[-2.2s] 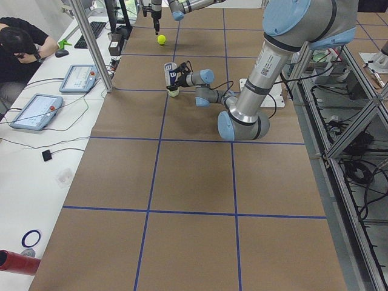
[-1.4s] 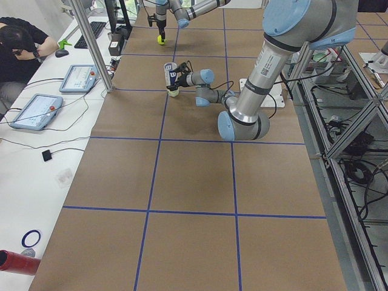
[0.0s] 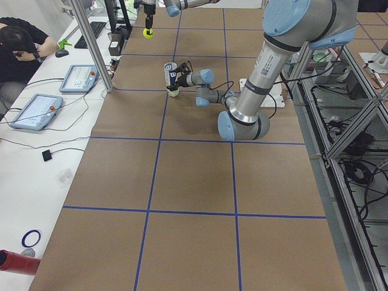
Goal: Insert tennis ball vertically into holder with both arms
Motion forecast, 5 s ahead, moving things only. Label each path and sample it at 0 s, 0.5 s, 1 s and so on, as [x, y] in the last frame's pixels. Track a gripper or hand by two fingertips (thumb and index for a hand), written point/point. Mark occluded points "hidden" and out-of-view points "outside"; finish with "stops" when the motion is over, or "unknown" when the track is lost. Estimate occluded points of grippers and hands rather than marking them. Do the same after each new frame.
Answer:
yellow tennis ball: [148, 33] [155, 44] [163, 55] [168, 65] [170, 75] [173, 84] stops
robot's left gripper: [168, 87]/[176, 80] [168, 87]/[176, 80] [169, 88]/[177, 80] [169, 88]/[177, 80] [169, 88]/[177, 80] [169, 88]/[177, 80] [169, 88]/[177, 80] [171, 88]/[179, 80] [173, 91]/[181, 84] [178, 97]/[187, 88] [181, 109]/[191, 100]
robot's right gripper: [150, 36]/[151, 34] [151, 41]/[154, 41] [162, 55]/[166, 54] [168, 63]/[171, 62] [168, 62]/[173, 61] [169, 60]/[173, 58] [167, 55]/[172, 54] [163, 48]/[169, 47] [160, 40]/[166, 40] [155, 30]/[162, 31] [157, 19]/[162, 20]

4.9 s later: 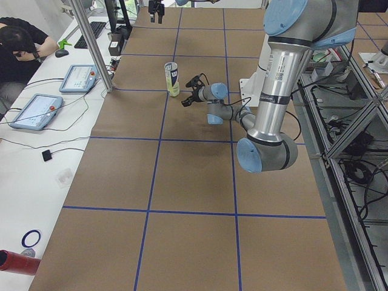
person's hand: [19, 53]/[14, 54] [19, 54]/[15, 55] [19, 54]/[15, 55] [19, 54]/[15, 55] [19, 54]/[15, 55] [19, 55]/[15, 56] [19, 55]/[15, 56] [19, 55]/[15, 55] [20, 55]/[15, 56] [20, 56]/[16, 58] [22, 60]/[19, 63]
robot's left gripper: [183, 106]/[193, 97] [168, 116]/[178, 106] [149, 132]/[160, 121] [139, 161]/[151, 148] [138, 181]/[151, 165] [148, 208]/[158, 187] [156, 215]/[166, 194] [157, 213]/[165, 192] [156, 213]/[163, 191] stops
robot's right gripper: [155, 22]/[161, 23] [164, 17]/[167, 17] [169, 17]/[170, 14] [179, 12]/[177, 7] [187, 7]/[183, 2] [185, 5]/outside [191, 5]/[190, 1] stops

